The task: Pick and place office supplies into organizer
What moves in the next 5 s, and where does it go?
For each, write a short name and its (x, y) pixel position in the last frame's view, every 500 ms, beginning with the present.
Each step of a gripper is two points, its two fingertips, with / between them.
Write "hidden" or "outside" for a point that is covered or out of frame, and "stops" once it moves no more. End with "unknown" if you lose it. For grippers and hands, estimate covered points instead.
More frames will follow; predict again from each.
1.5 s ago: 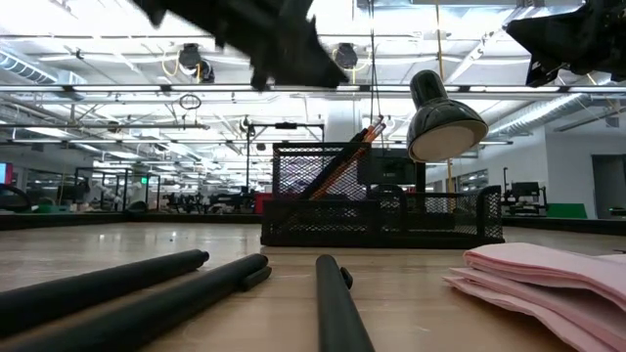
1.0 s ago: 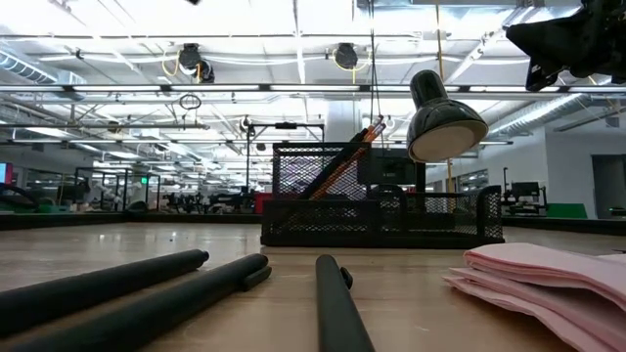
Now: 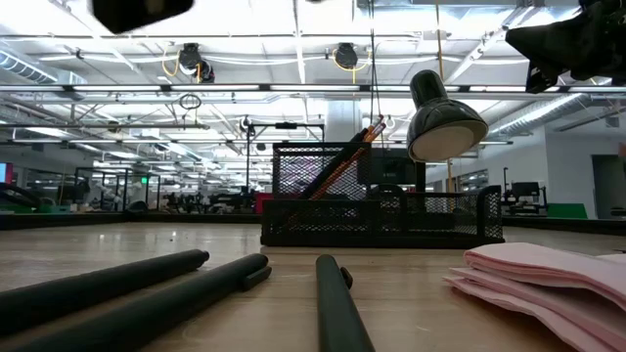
black pen: (98, 286) (98, 286) (98, 286) (99, 285) (107, 279) (120, 256) (175, 160) (292, 53) (371, 52) (359, 64) (347, 91)
robot's left gripper: outside (209, 121)/(215, 114) (213, 168)/(248, 143) (141, 307)/(178, 313) (144, 332)/(149, 336) (187, 307)/(188, 308) (273, 131)/(274, 131) (339, 12)/(340, 12) (391, 42)/(393, 41) (369, 46)/(369, 46) (348, 77)/(350, 75)

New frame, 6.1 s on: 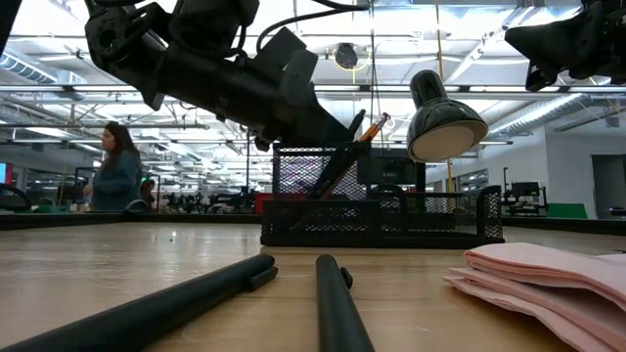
black pen: (334, 160) (330, 172) (328, 182) stops
black pen: (155, 312) (155, 312) (155, 312) (155, 312) (150, 311) (131, 299) (105, 279) (106, 267) (114, 252) (170, 170) (278, 48)
robot's left gripper: (348, 141)/(352, 138) (349, 117)/(359, 109) (333, 78)/(346, 65) (254, 250)/(286, 234) (236, 265)/(264, 254) (197, 348)/outside (96, 347)/outside outside (117, 346)/(112, 350) (257, 144)/(258, 145) (325, 24)/(327, 23)

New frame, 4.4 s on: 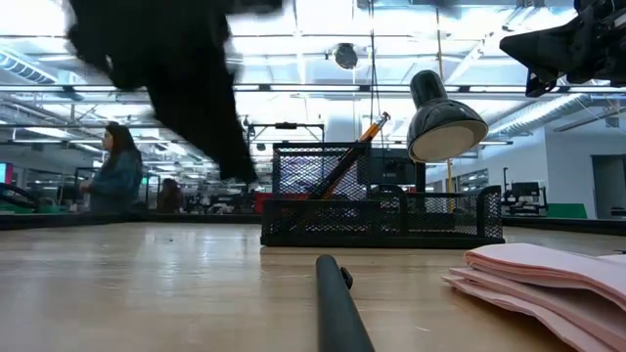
black pen: (147, 202) (265, 40) (328, 79) (334, 89) (336, 131) (336, 154) (332, 165) (329, 176) (328, 181) hidden hidden
robot's left gripper: (248, 183)/(249, 185) (313, 27)/(315, 26) (360, 53)/(362, 52) (354, 63)/(356, 61) (360, 101)/(362, 100) (359, 141)/(361, 141) (357, 142)/(362, 140) (355, 113)/(367, 109) (367, 80)/(384, 66) (366, 187)/(371, 186) (327, 238)/(375, 226)

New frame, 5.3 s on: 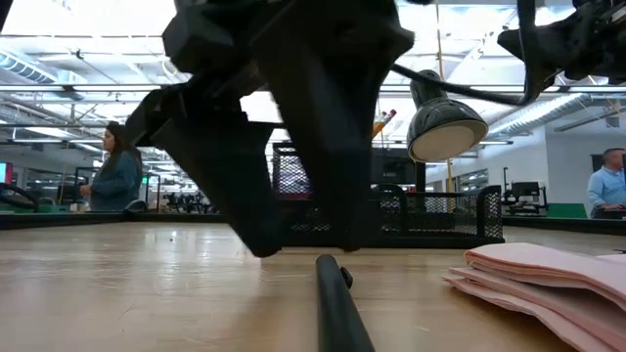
black pen: (338, 309) (338, 309) (220, 303) (142, 291) (143, 279) (143, 278) (143, 278) (143, 278) (152, 289) (194, 249) (318, 73)
robot's left gripper: (277, 257)/(355, 244) (290, 304)/(382, 303) (225, 335)/outside outside (160, 335)/outside (191, 301)/(192, 325) (221, 299)/(235, 321) (254, 298)/(270, 312) outside (322, 259)/(323, 260) (410, 8)/(412, 6)

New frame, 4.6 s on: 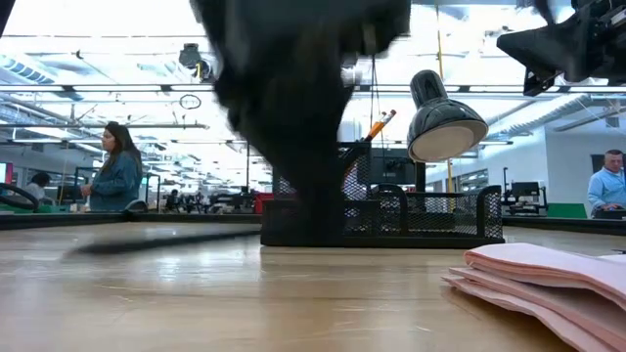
black pen: (203, 238) (347, 31) (378, 90) (350, 96) (326, 106) (329, 147) (328, 166) (327, 178) stops
robot's left gripper: (337, 218)/(339, 219) outside (417, 55)/(418, 55) (376, 35)/(377, 34) (347, 57)/(348, 56) (355, 116)/(355, 116) (351, 133)/(355, 131) (348, 130)/(359, 126) (348, 105)/(363, 104) (128, 67)/(143, 59) outside

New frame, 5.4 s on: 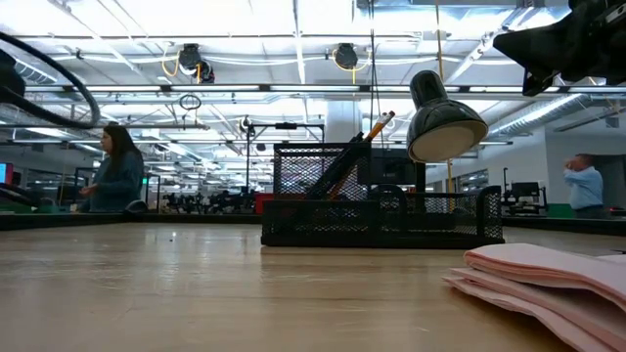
red-handled scissors: hidden hidden hidden hidden (51, 246) (108, 194) (202, 106) (292, 38) (354, 51) (375, 65) (377, 66)
robot's left gripper: outside outside outside outside outside (109, 218)/(114, 218) (228, 90)/(236, 86) outside (379, 20)/(385, 14) (393, 27)/(399, 21) (396, 32)/(401, 27)

